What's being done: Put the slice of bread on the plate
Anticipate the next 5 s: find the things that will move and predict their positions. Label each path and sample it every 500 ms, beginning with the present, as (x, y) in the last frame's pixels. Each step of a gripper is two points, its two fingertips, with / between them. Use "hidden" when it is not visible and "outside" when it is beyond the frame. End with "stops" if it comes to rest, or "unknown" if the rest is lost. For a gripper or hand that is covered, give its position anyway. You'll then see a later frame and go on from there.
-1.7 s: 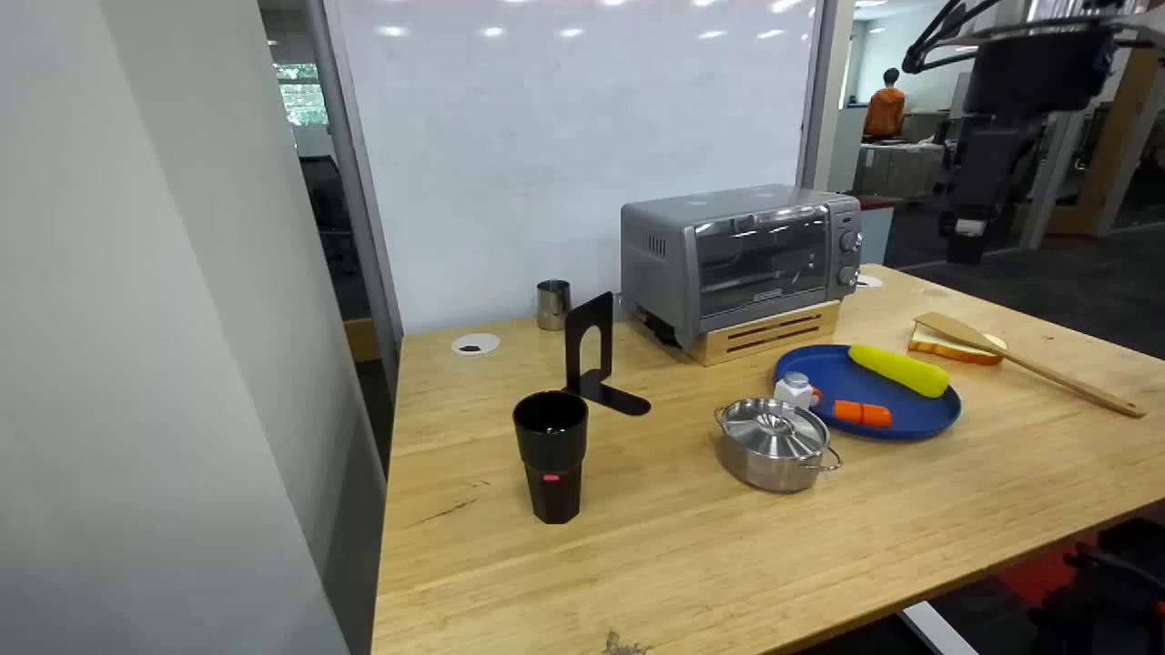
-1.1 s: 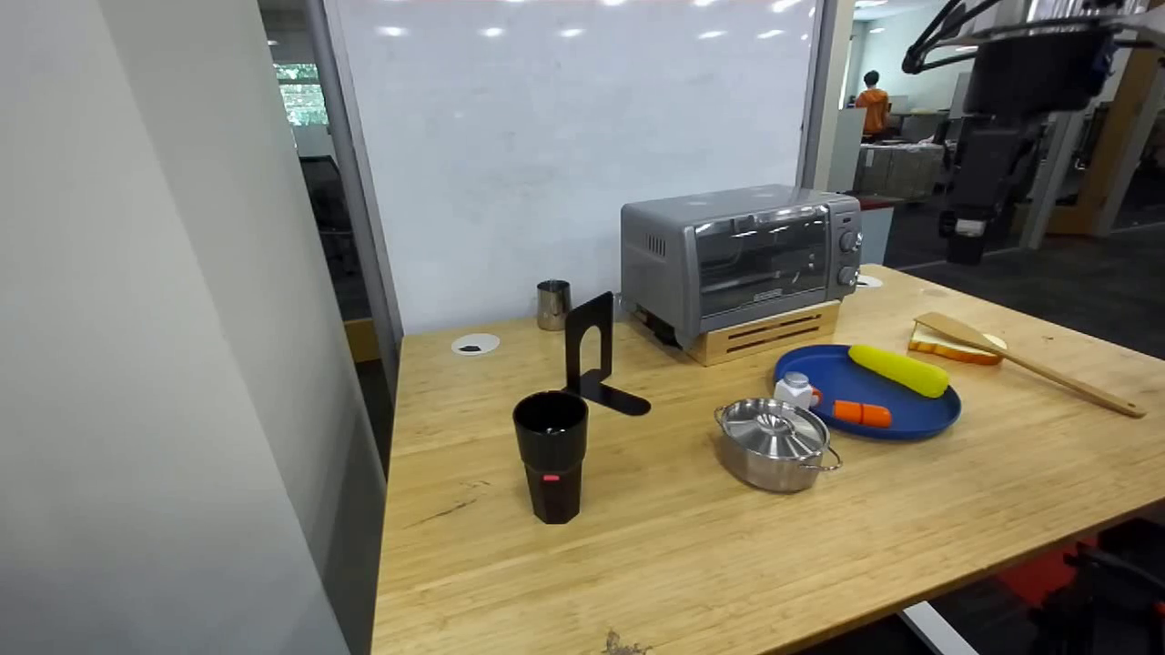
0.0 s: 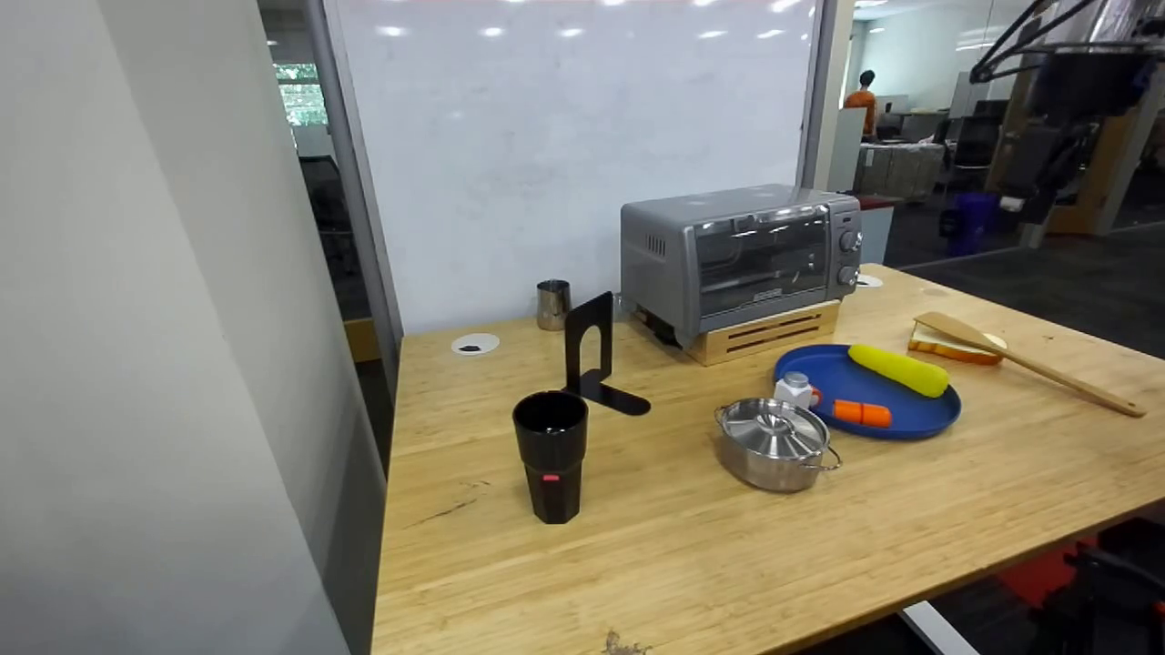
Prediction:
gripper: (1027, 220)/(1003, 232) (1061, 286)/(1032, 292) (1059, 291)/(1030, 296) (1059, 291)/(1030, 296) (1059, 291)/(1029, 296) (1050, 299)/(1021, 303) (1031, 319)/(1000, 329) (1039, 329)/(1011, 344) (1072, 329)/(1040, 346) (1065, 334)/(1028, 352) (1062, 336)/(1025, 354)

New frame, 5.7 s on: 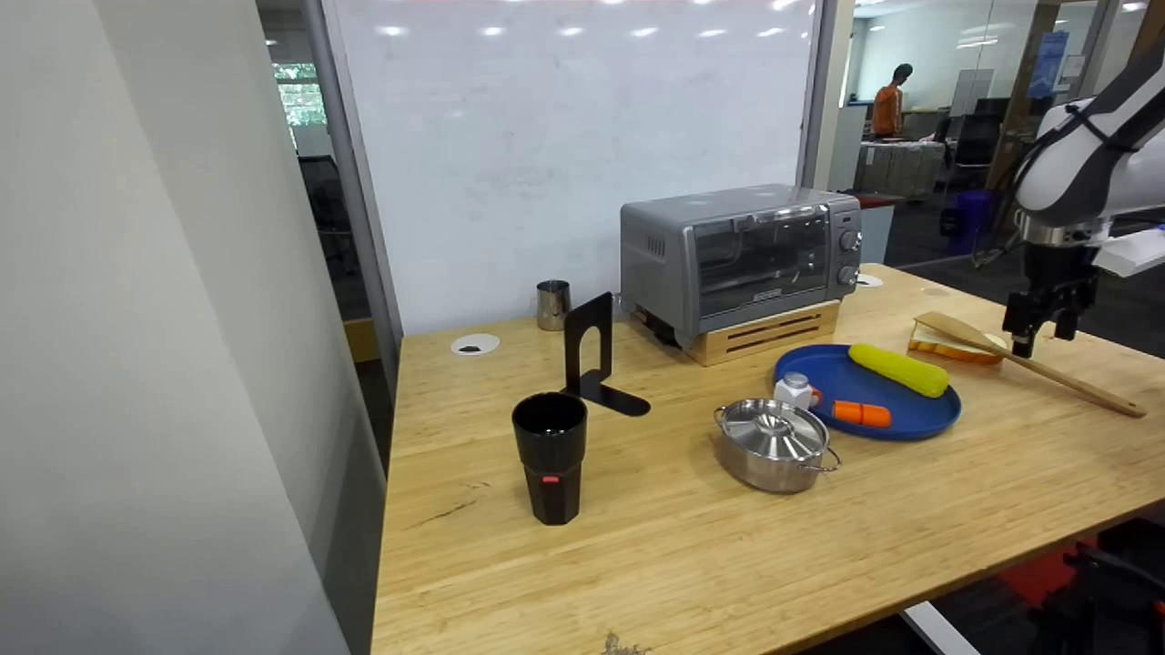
wooden spatula: (1025, 362) (1025, 362) (1025, 362) (1025, 362) (1025, 362) (1031, 360) (1031, 350) (1026, 339) (1025, 338) (1025, 351) (1022, 362)
gripper: (1061, 336)/(1025, 354) (1055, 340)/(1019, 358) (1057, 340)/(1021, 358) (1049, 346)/(1016, 367) (1035, 354)/(1016, 366) (1035, 357)/(1027, 362) (1033, 348)/(1025, 353) (1027, 332)/(1021, 338) (1024, 334)/(1019, 340) (1017, 351)/(1014, 357) (1022, 357)/(1018, 362)

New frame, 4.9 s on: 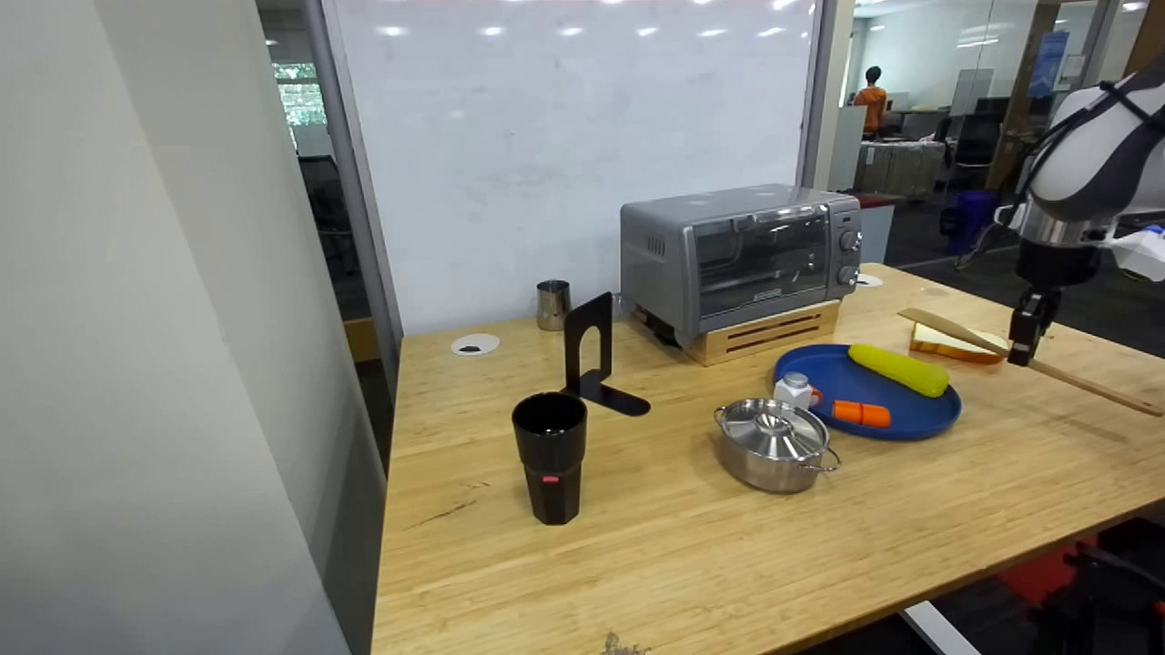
wooden spatula: (1025, 360) (1013, 366) (996, 368) (979, 368) (974, 374) stops
gripper: (1022, 356)/(1019, 362) (1013, 363)/(1009, 367) (986, 364)/(982, 368) (975, 363)/(972, 369) (970, 371)/(967, 377) (985, 361)/(975, 381) (1016, 331)/(1003, 360) (1000, 316)/(984, 346) (988, 323)/(970, 353) stops

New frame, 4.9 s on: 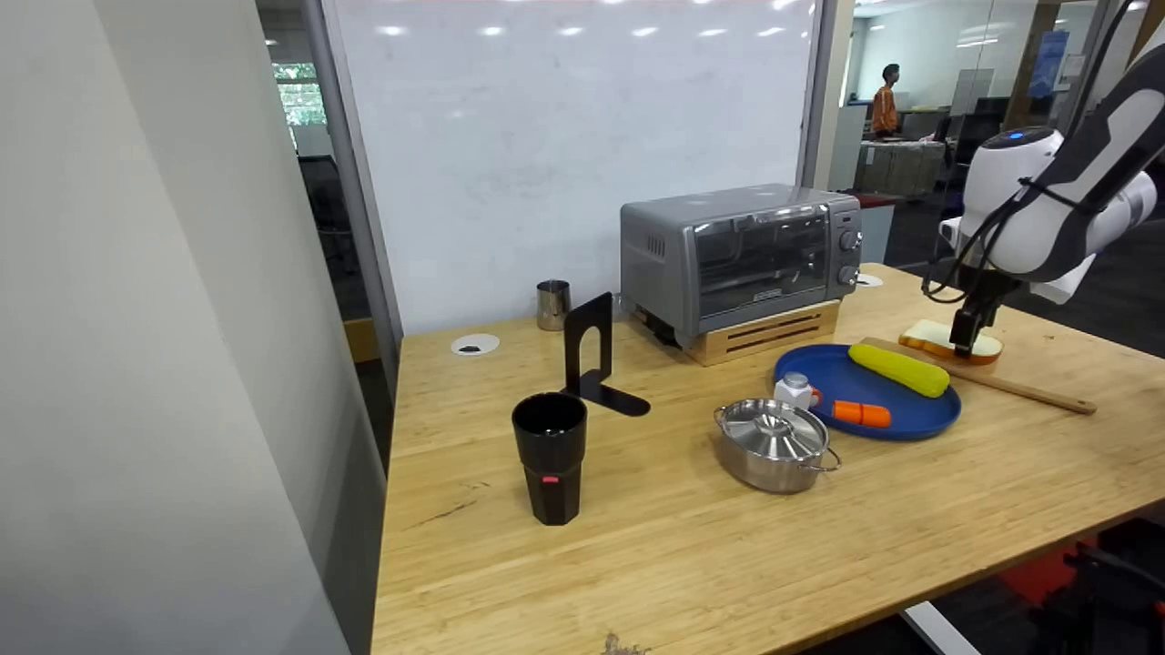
slice of bread: (950, 342) (950, 342) (950, 342) (951, 341) (952, 340) (960, 337) (986, 329) (985, 309) (950, 308) (925, 325) (898, 339)
gripper: (982, 324)/(963, 354) (978, 322)/(961, 353) (965, 323)/(949, 354) (952, 330)/(940, 356) (949, 338)/(942, 351) (953, 339)/(950, 344) (984, 324)/(981, 329) (980, 306)/(977, 312) (946, 306)/(944, 311) (922, 323)/(920, 329) (894, 336)/(892, 343)

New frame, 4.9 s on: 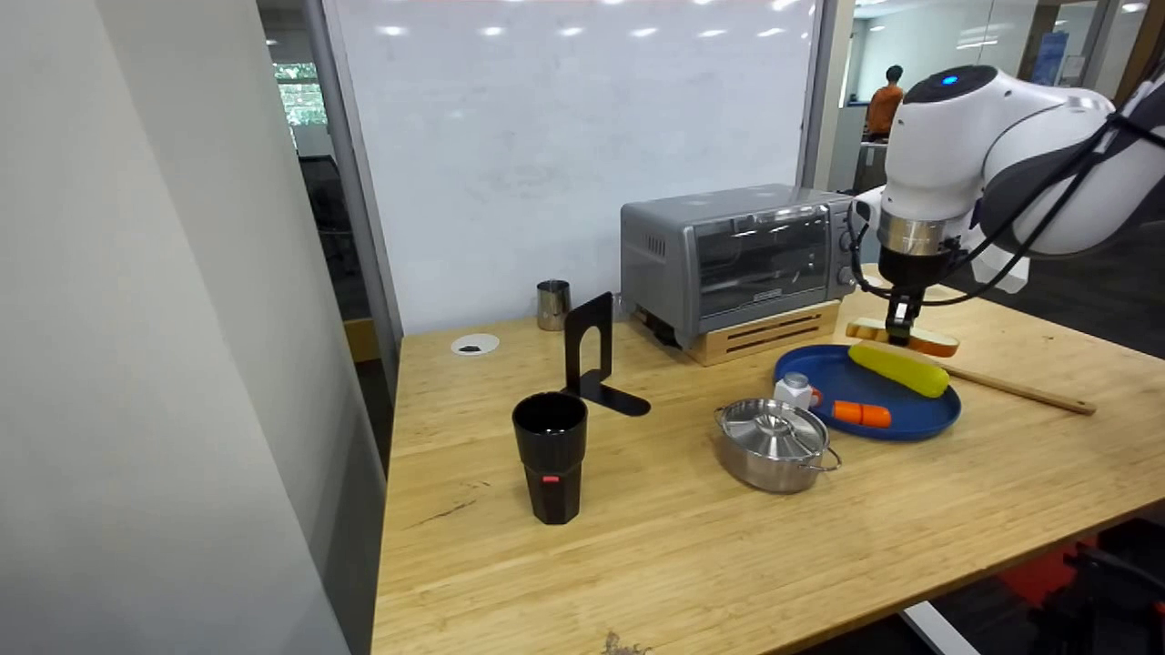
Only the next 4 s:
slice of bread: (901, 337) (881, 353) (860, 361) (845, 367) (847, 375) stops
gripper: (897, 335)/(896, 341) (877, 346)/(874, 352) (853, 355)/(850, 360) (833, 362)/(829, 366) (844, 371)/(836, 380) (863, 358)/(841, 383) (886, 338)/(861, 375) (950, 307)/(924, 343) (1029, 269)/(1011, 295)

